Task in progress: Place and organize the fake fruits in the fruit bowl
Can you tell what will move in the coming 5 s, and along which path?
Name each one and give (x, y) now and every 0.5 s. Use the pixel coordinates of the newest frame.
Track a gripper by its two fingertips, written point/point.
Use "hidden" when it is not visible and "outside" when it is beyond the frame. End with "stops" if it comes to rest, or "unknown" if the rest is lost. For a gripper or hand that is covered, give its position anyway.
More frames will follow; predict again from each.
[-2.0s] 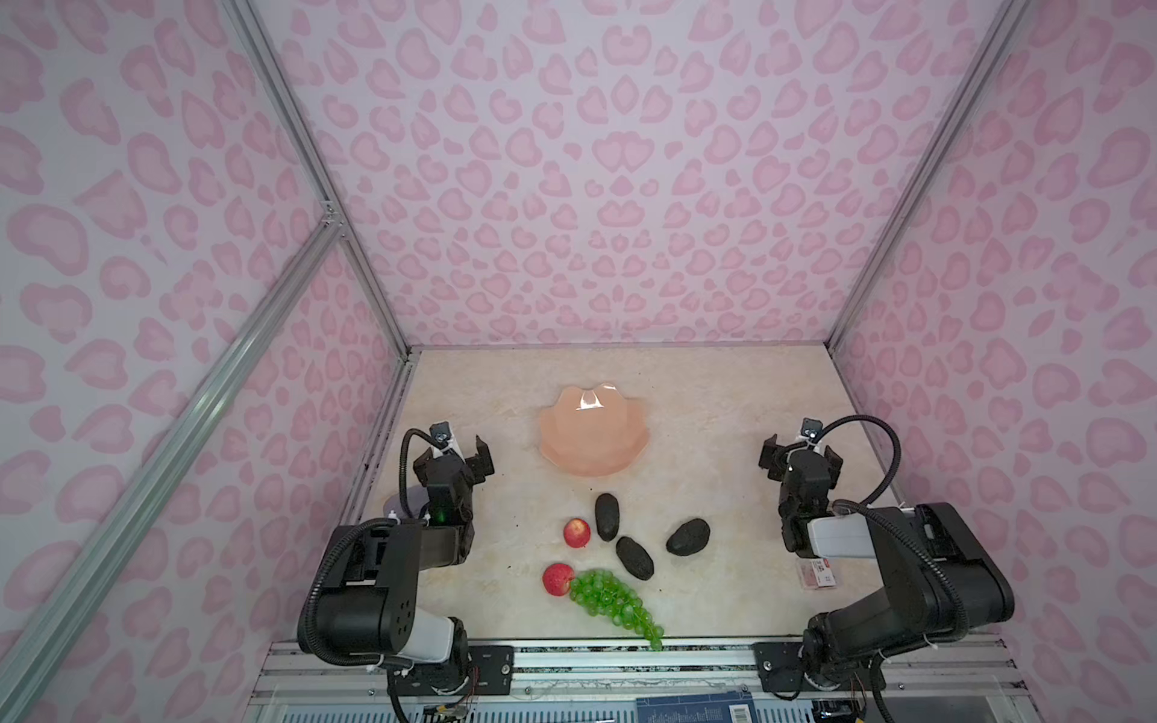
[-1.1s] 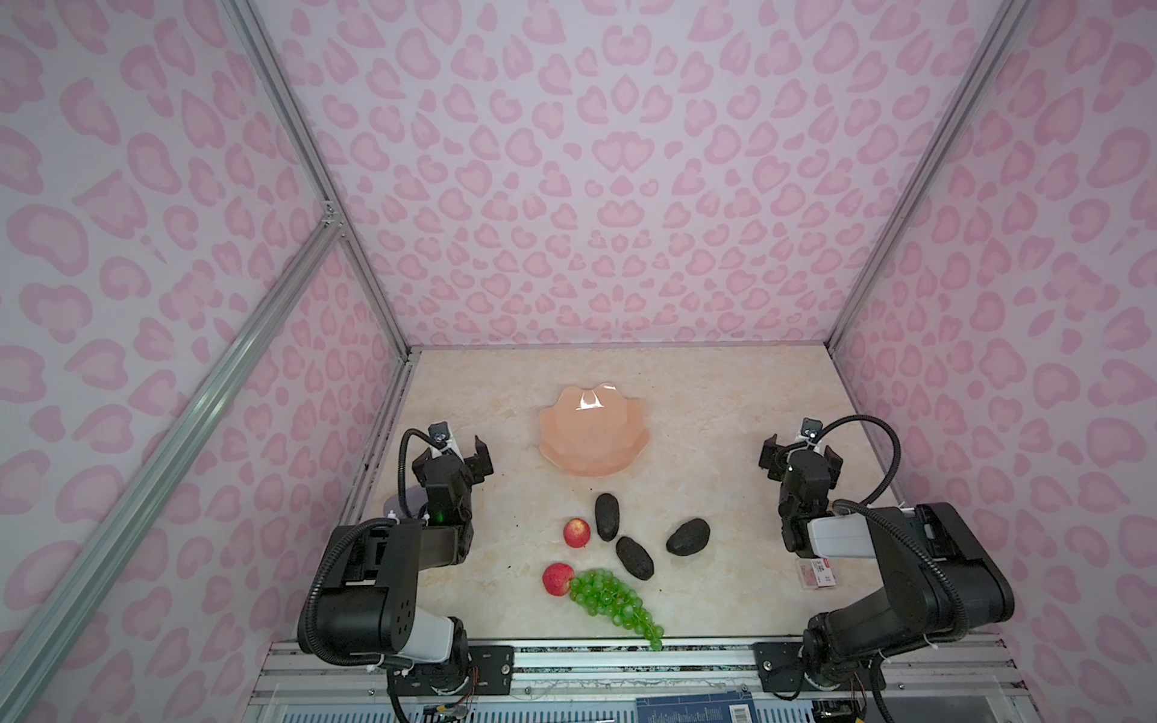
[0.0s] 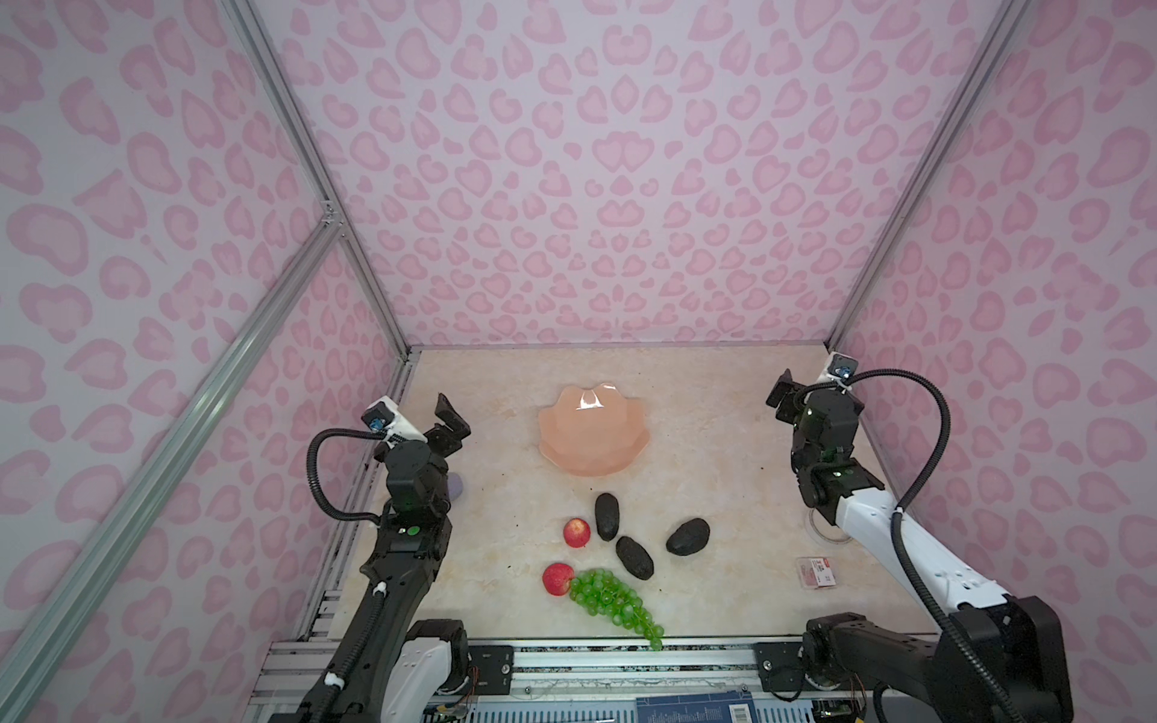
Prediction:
dark avocado: (687, 537) (687, 537) (687, 537) (674, 533) hidden (591, 430) stops
red round fruit: (559, 578) (559, 578) (559, 578) (559, 578) (559, 578) (559, 578) (559, 578) (557, 578) (554, 564) (555, 526) hidden
robot's left gripper: (399, 423)/(443, 397) (425, 460)/(470, 439) (429, 468)/(473, 448) (440, 468)/(483, 451) (484, 481)/(521, 473) (511, 517)/(547, 511) (527, 547)/(565, 544) (533, 572)/(571, 573) (539, 574)/(564, 574) (544, 493)/(570, 495) (559, 444)/(582, 446)
robot's right gripper: (784, 374)/(835, 390) (701, 505)/(744, 516) (680, 524)/(718, 540) (666, 515)/(683, 521) (606, 419)/(626, 417) (581, 426)/(599, 421) (582, 420)/(611, 413) (622, 403)/(661, 399) (646, 409)/(687, 408) (662, 426)/(702, 426) (660, 490)/(700, 486)

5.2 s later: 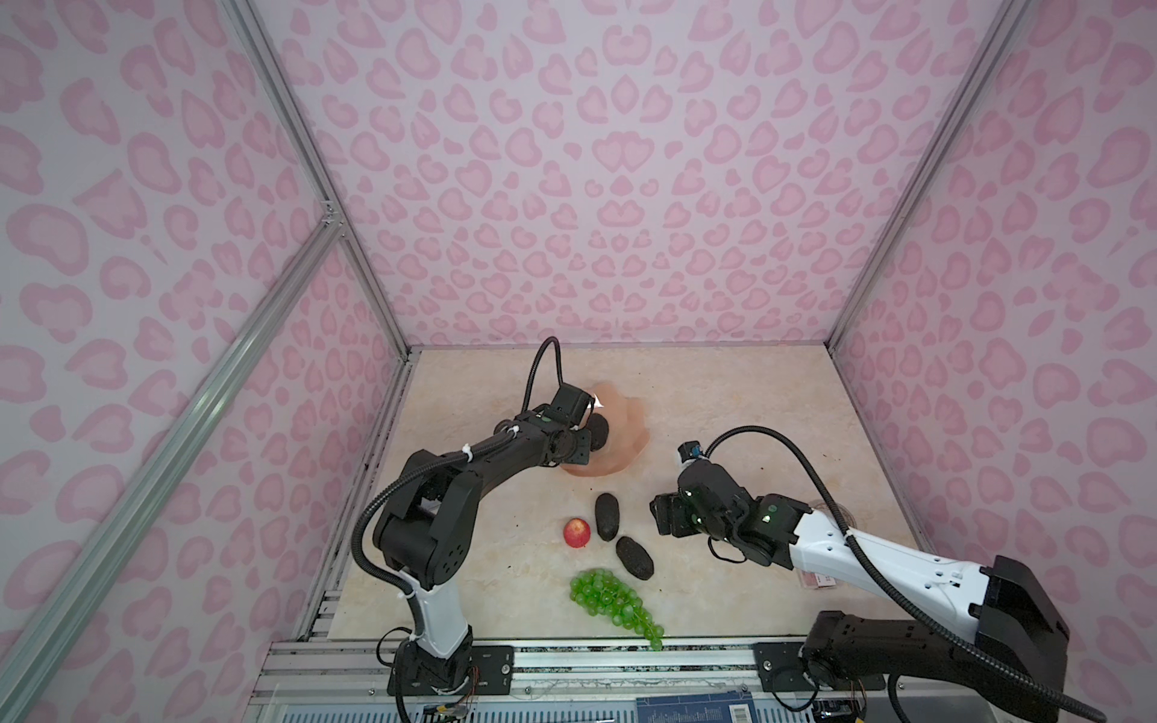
dark avocado: (634, 557) (634, 557) (633, 557) hidden (618, 436) stops
red-yellow apple: (577, 531) (577, 531) (577, 531) (577, 531) (577, 531) (577, 531) hidden hidden (582, 490) hidden hidden
robot's left gripper: (561, 448)/(585, 450) (559, 428)/(591, 430) (511, 439)/(553, 441) (505, 474)/(546, 481) (513, 490)/(552, 495) (524, 519)/(560, 520) (541, 541)/(580, 545) (558, 531)/(590, 534) (570, 494)/(592, 497) (580, 456)/(602, 460) (577, 455)/(607, 460)
robot's right gripper: (652, 506)/(690, 499) (627, 536)/(662, 524) (621, 558)/(642, 550) (625, 482)/(644, 477) (610, 424)/(627, 423) (607, 427)/(631, 426) (633, 423)/(664, 423) (674, 470)/(713, 470) (686, 471)/(726, 473) stops

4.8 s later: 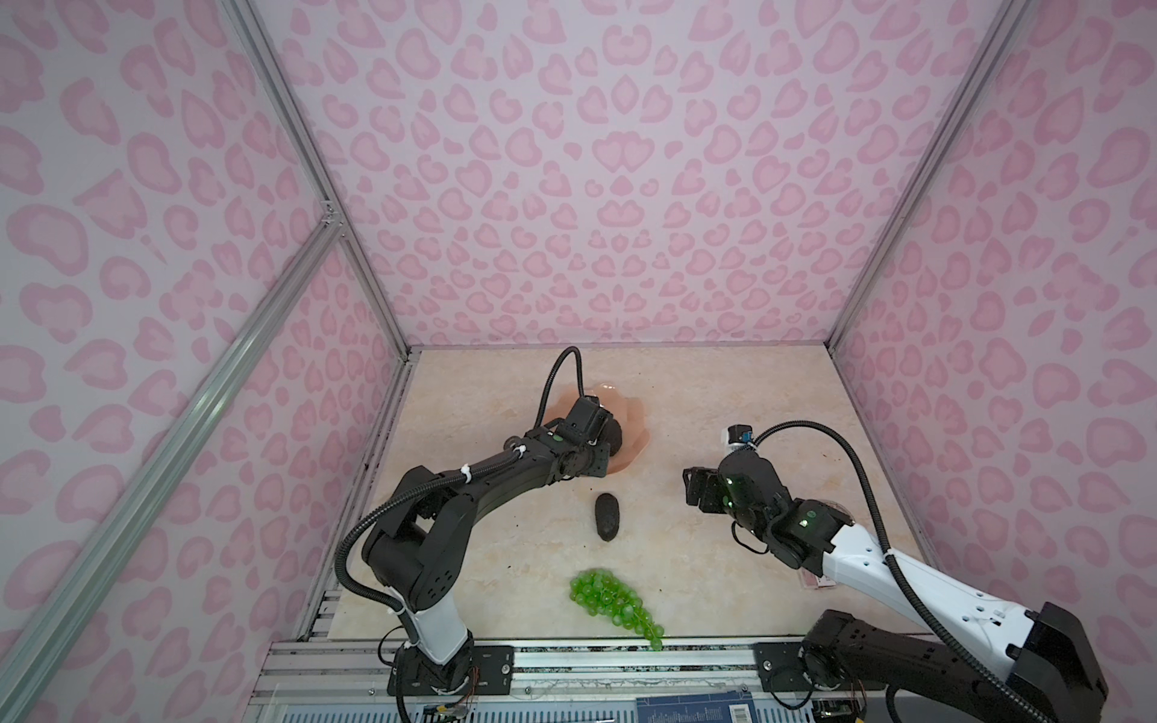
dark avocado: (607, 515) (607, 515) (607, 515) (606, 517) (636, 513) (633, 443) (626, 429) stops
robot's left gripper: (582, 455)/(605, 459) (575, 433)/(607, 438) (502, 450)/(545, 452) (475, 493)/(522, 489) stops
robot's right gripper: (684, 473)/(723, 476) (675, 480)/(713, 481) (599, 506)/(634, 500) (593, 509)/(613, 506) (627, 499)/(644, 497) (625, 428)/(643, 427) (615, 416)/(634, 415) (620, 425)/(651, 423) (602, 580)/(629, 550) (587, 603)/(614, 572) (584, 589)/(597, 575)

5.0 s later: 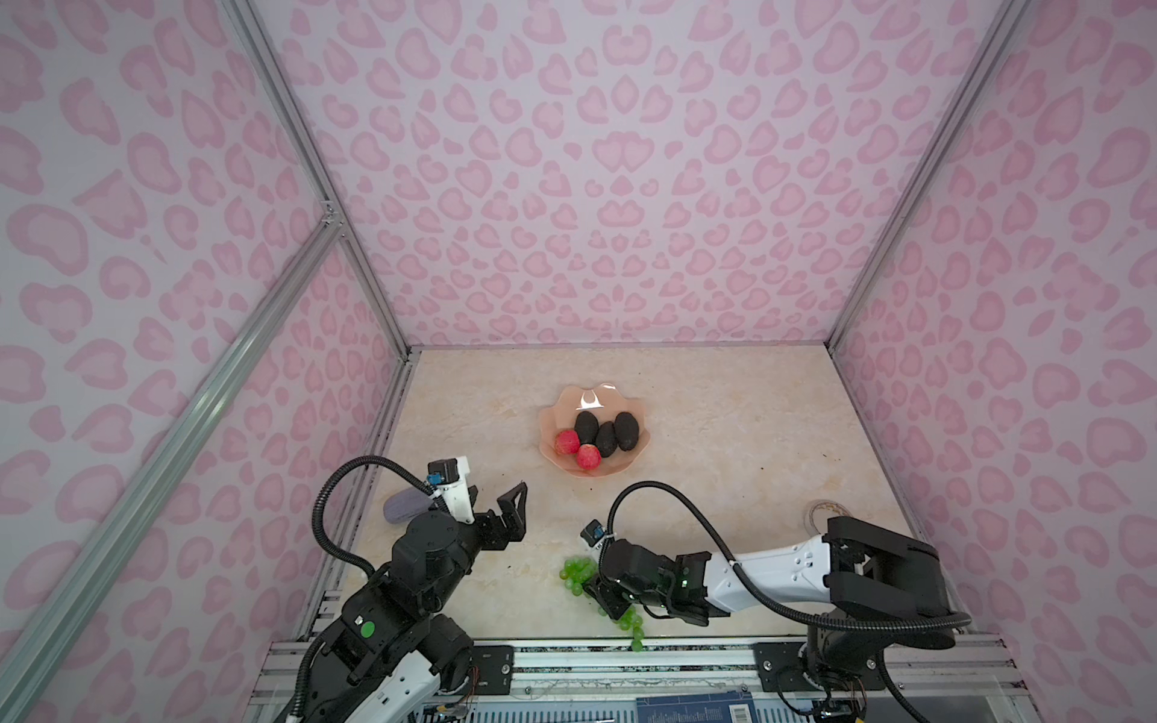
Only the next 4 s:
green grape bunch: (602, 596) (588, 506) (601, 440) stops
robot's left gripper: (478, 488)/(525, 486) (477, 488)/(524, 486) (475, 487)/(522, 485) (481, 486)/(528, 488) (494, 481)/(540, 486) (472, 454)/(525, 451) (417, 488)/(464, 470) (432, 456)/(478, 445) (430, 452)/(476, 441)
robot's right gripper: (584, 586)/(597, 572) (586, 501)/(597, 493) (600, 426)/(612, 421) (592, 417)/(610, 412) (602, 402)/(639, 392) (734, 438)/(784, 440) (778, 455)/(828, 465) (762, 440)/(810, 445) (761, 437)/(808, 441)

